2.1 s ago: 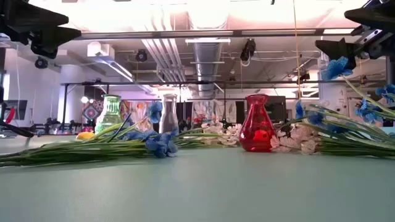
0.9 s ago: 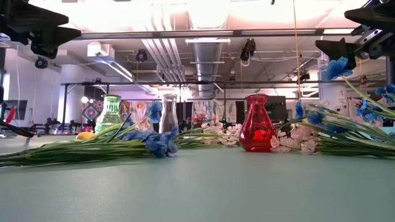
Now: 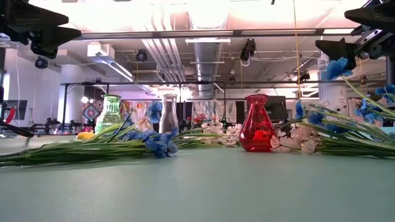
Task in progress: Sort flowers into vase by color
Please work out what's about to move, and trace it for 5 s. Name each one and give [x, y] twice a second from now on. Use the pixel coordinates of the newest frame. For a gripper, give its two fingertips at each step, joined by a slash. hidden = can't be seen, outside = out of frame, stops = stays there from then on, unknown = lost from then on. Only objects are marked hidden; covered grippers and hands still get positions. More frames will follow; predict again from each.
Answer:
robot's left gripper: [78, 31]/[67, 20] [78, 31]/[67, 20] [78, 6]/outside outside outside [88, 12]/outside [93, 5]/outside [93, 24]/[92, 10] [93, 24]/[94, 11] [93, 22]/[96, 10] [94, 20]/[97, 7]
robot's right gripper: [342, 28]/[316, 52] [342, 28]/[316, 52] [330, 19]/[313, 51] [313, 24]/[306, 55] [301, 38]/[306, 58] [276, 48]/[287, 61] [263, 91]/[276, 95] [256, 123]/[268, 122] [255, 135]/[266, 132] [254, 142]/[262, 140] [253, 141]/[257, 141]

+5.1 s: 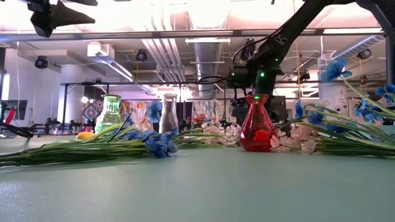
pale pink flower bunch: [252, 136] [249, 128] [225, 59] [211, 44] [199, 33] [193, 39] [189, 51] [185, 64] [183, 68] stops
robot's left gripper: [95, 18]/[97, 4] [95, 18]/[97, 4] [96, 19]/[98, 5] [96, 20]/[99, 6] [96, 20]/[99, 6] [96, 20]/[99, 6] [97, 21]/[99, 7] [97, 21]/[99, 7] [97, 21]/[99, 7] [97, 21]/[99, 7] [99, 27]/[101, 11]
robot's right gripper: [253, 141]/[255, 141] [253, 133]/[253, 133] [224, 61]/[224, 61] [212, 19]/[212, 20] [200, 24]/[201, 25] [193, 33]/[193, 34] [188, 43]/[188, 44] [184, 51]/[187, 54] [180, 65]/[187, 70] [188, 65]/[197, 72] [208, 69]/[217, 77]

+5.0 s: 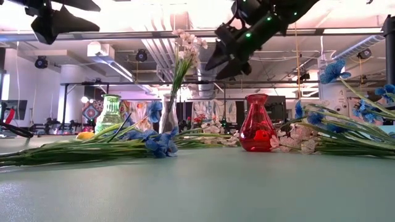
blue flower bunch: [106, 139] [106, 139] [106, 139] [106, 139] [106, 139] [106, 139] [105, 125] [121, 51] [131, 6] hidden hidden
pale pink flower bunch: [184, 139] [184, 139] [184, 139] [184, 139] [184, 139] [184, 139] [186, 138] [182, 130] [184, 131] [191, 139] [191, 139]
blue flower bunch: [98, 150] [98, 150] [98, 150] [98, 150] [98, 150] [98, 150] [102, 150] [102, 150] [104, 150] stops
robot's left gripper: [99, 27]/[101, 11] [93, 65]/[96, 45] [67, 126]/[79, 112] [65, 133]/[78, 132] [73, 147]/[87, 147] [76, 156]/[81, 157] [72, 135]/[72, 135] [94, 65]/[94, 65] outside outside outside
robot's right gripper: [208, 69]/[217, 77] [227, 57]/[233, 69] [230, 38]/[233, 54] [232, 34]/[234, 52] [232, 34]/[235, 52] [232, 34]/[235, 52] [232, 35]/[235, 53] [235, 34]/[236, 52] [240, 43]/[241, 60] [238, 37]/[237, 55] [236, 33]/[235, 51]

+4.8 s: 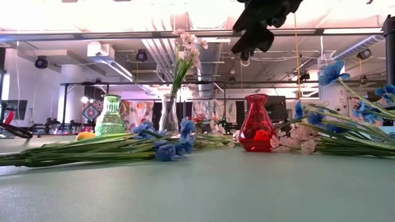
blue flower bunch: hidden [125, 1] [125, 25] [128, 39] [130, 44] [131, 49] [132, 66] [127, 72] [123, 73] stops
robot's left gripper: outside outside [125, 35]/[125, 35] [129, 51]/[129, 51] [130, 60]/[130, 60] [130, 63]/[131, 63] [129, 62]/[132, 60] [125, 59]/[129, 56] [114, 66]/[118, 62] [95, 66]/[98, 59] [63, 57]/[68, 50]

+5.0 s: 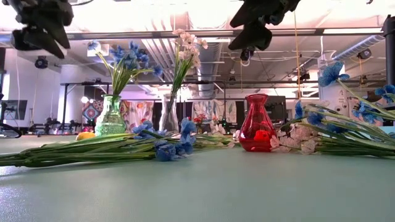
pale pink flower bunch: [191, 139] [191, 139] [191, 139] [191, 139] [191, 139] [191, 139] [191, 139] [192, 140] [196, 141] [198, 131] [201, 83]
blue flower bunch: [107, 150] [107, 150] [107, 150] [107, 150] [107, 150] [107, 150] [107, 150] [107, 150] [96, 150] [80, 147] [80, 147]
robot's left gripper: [63, 57]/[68, 50] [87, 37]/[88, 25] [79, 46]/[79, 32] [90, 54]/[88, 41] [151, 56]/[154, 50] [186, 94]/[193, 92] [187, 127]/[199, 127] [183, 145]/[197, 148] [188, 149]/[192, 149] [186, 133]/[186, 133] [179, 87]/[179, 87]
robot's right gripper: [234, 28]/[233, 48] [267, 17]/[266, 42] outside/[310, 36] outside outside [379, 26]/[372, 53] [373, 23]/[366, 51] [373, 22]/[366, 50] [373, 22]/[366, 50] [372, 22]/[364, 50] [358, 23]/[349, 49]

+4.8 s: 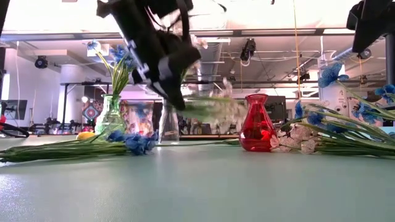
pale pink flower bunch: [199, 109] [204, 43] [178, 8] [188, 2] [206, 2] [219, 2] [227, 3] hidden hidden [171, 5] [171, 13]
robot's left gripper: [182, 107]/[182, 107] [182, 45]/[182, 45] outside outside outside outside outside [156, 7]/outside [124, 11]/outside [112, 8]/outside [110, 11]/outside
robot's right gripper: [367, 22]/[358, 50] [331, 12]/[322, 38] outside outside outside outside outside outside outside outside [167, 14]/[167, 14]

